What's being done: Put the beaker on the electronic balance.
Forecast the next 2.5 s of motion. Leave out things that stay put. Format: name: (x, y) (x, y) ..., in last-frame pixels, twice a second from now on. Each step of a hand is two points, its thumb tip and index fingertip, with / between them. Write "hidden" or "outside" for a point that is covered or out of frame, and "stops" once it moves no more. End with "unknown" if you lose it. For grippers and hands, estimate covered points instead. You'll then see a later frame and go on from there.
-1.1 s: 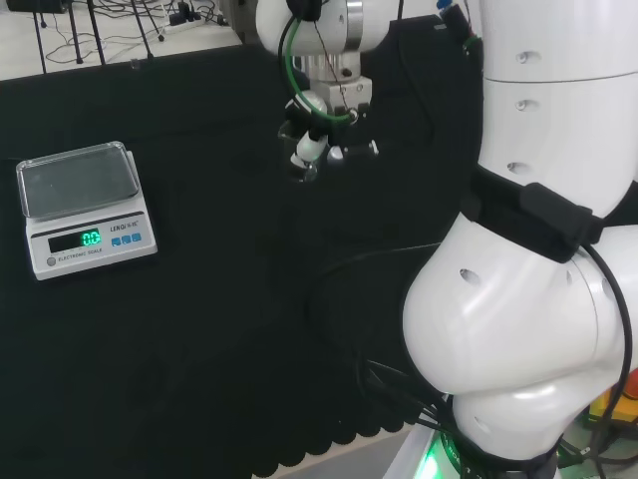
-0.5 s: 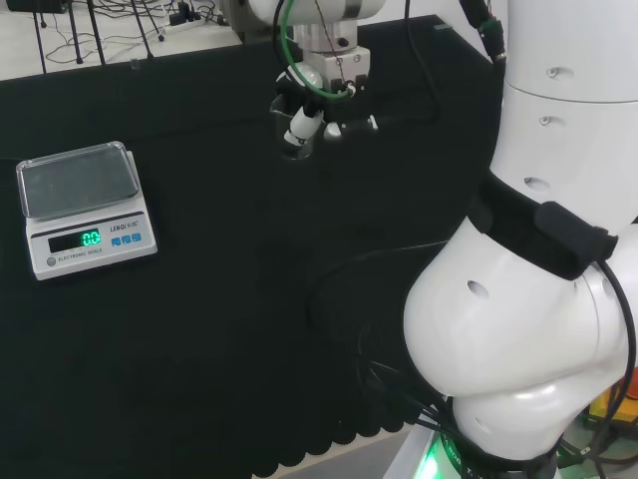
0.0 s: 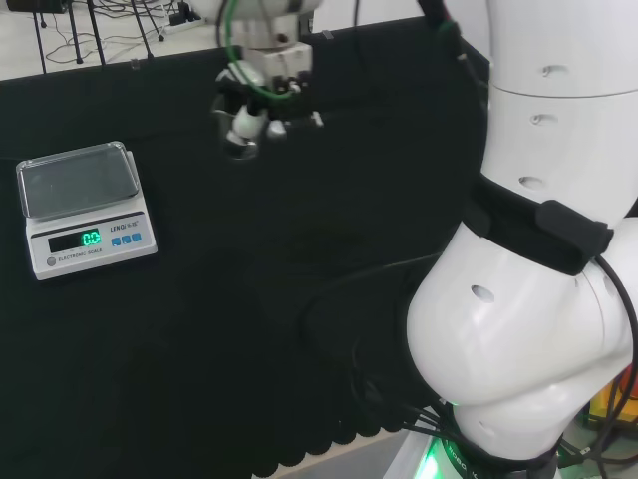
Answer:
clear glass beaker: (236, 130) (150, 125) (82, 130) (62, 156) (58, 169) (57, 171)
white robot hand: (233, 149)/(229, 112) (146, 143)/(143, 107) (78, 150)/(74, 113) (58, 174)/(52, 137) (51, 190)/(43, 148) (43, 176)/(31, 130)

